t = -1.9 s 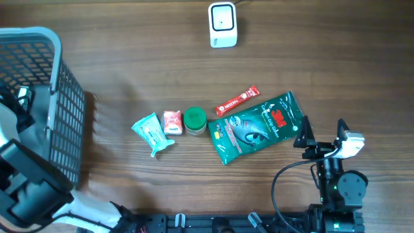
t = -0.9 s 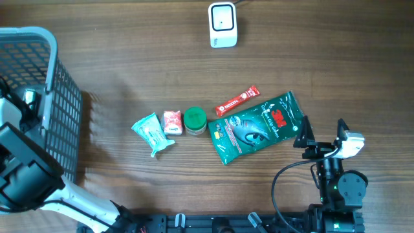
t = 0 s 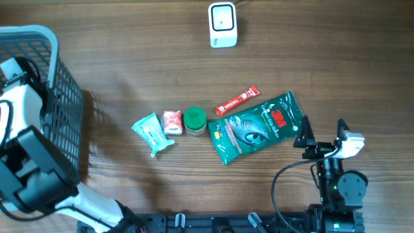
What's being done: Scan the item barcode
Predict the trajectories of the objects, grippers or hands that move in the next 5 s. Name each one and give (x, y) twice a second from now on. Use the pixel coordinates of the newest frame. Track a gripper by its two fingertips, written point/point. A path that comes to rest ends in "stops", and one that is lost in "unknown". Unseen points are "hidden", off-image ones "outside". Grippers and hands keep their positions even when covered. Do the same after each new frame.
small green and white box: hidden hidden hidden hidden hidden hidden (30, 87) (112, 89) hidden (198, 168) (198, 168)
robot's left gripper: (60, 124)/(47, 99) (56, 135)/(49, 125) (6, 102)/(1, 92) (30, 128)/(21, 105) (59, 139)/(55, 123) (52, 133)/(51, 131) outside (136, 93)/(138, 89) (184, 135)/(189, 135) (190, 153)/(207, 151) (119, 5)/outside

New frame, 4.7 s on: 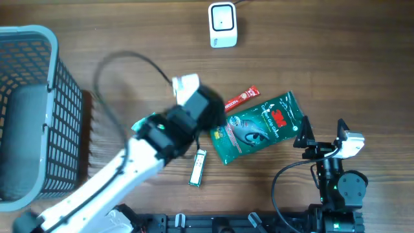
robot's left gripper: (185, 114)/(219, 110) outside outside/(27, 27) outside outside outside outside/(27, 166) (47, 142)/(72, 122) (60, 145)/(84, 122) (80, 125)/(111, 116) (90, 127)/(122, 119)
robot's right gripper: (305, 117)/(339, 119) (305, 117)/(338, 119) (305, 117)/(339, 119) (305, 117)/(339, 119) (305, 117)/(339, 119) (305, 117)/(339, 119) (320, 114)/(355, 123) (294, 118)/(312, 121) (285, 114)/(306, 125) (242, 124)/(267, 130) (196, 167)/(220, 170)

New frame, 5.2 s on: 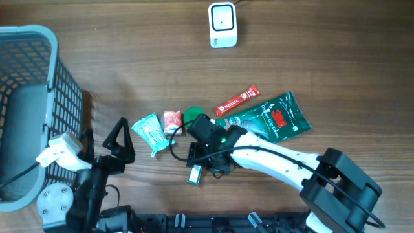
small green and white box: (197, 168) (195, 167) (193, 163) (192, 153) (214, 150) (228, 152) (226, 152) (225, 153) (225, 152) (220, 160) (195, 158)
robot's left gripper: (92, 128)/(123, 120) (96, 134)/(126, 125) (97, 135)/(126, 126) (97, 136)/(127, 126) (108, 155)/(135, 142) (113, 167)/(139, 152) stops
robot's right gripper: (191, 163)/(213, 167) (188, 168)/(199, 171) (193, 165)/(198, 166) (187, 161)/(192, 160) (226, 162)/(231, 160) (228, 147)/(248, 147) (236, 156)/(246, 158) (233, 172)/(236, 173) (233, 165)/(234, 165) (235, 169)/(235, 169) (192, 159)/(211, 164)

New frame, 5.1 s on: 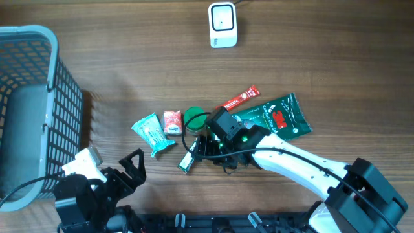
small green and white box: (190, 157) (190, 158) (194, 158) (205, 152) (213, 139) (216, 145) (225, 113) (234, 37) (229, 12) (239, 11) (387, 49)
robot's right gripper: (193, 155)/(215, 161) (187, 142)/(203, 146) (194, 155)/(200, 157) (214, 146)/(216, 147) (220, 133)/(221, 134) (222, 135)/(222, 138) (213, 114)/(214, 116) (225, 19)/(226, 20) (235, 3)/(235, 4) (234, 7)/(234, 8) (407, 46)/(408, 48)

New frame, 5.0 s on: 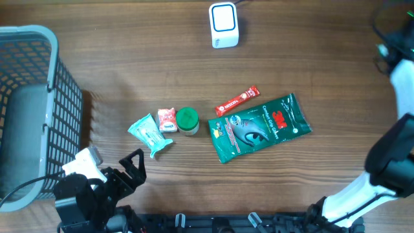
small green and white box: (387, 49) (409, 96) hidden (409, 96) stops
green 3M glove package: (259, 128) (259, 128) (259, 128) (259, 128) (259, 118) (260, 104) (226, 91) (216, 104) (208, 104) (206, 104) (209, 106)
robot's right gripper: (407, 46)/(408, 48) outside (359, 63)/(375, 96) (255, 116)/(277, 140) (258, 125)/(260, 126) (260, 98)/(261, 98) (222, 100)/(221, 98) (204, 111)/(203, 109) (203, 104)/(202, 104) (202, 96)/(202, 97) (199, 82)/(199, 82)

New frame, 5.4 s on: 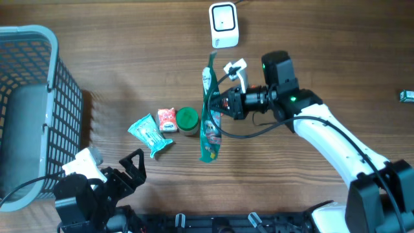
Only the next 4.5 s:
green 3M glove package: (211, 109) (212, 123) (215, 132) (221, 121) (227, 111) (222, 103) (217, 86) (217, 54) (217, 23) (220, 10)
robot's right gripper: (209, 105)/(209, 104) (228, 121)/(241, 124) (197, 134)/(222, 118) (192, 148)/(219, 133) (220, 128)/(220, 128) (222, 103)/(222, 103) (217, 101)/(217, 101) (221, 83)/(221, 83) (214, 19)/(214, 19) (208, 8)/(208, 8)

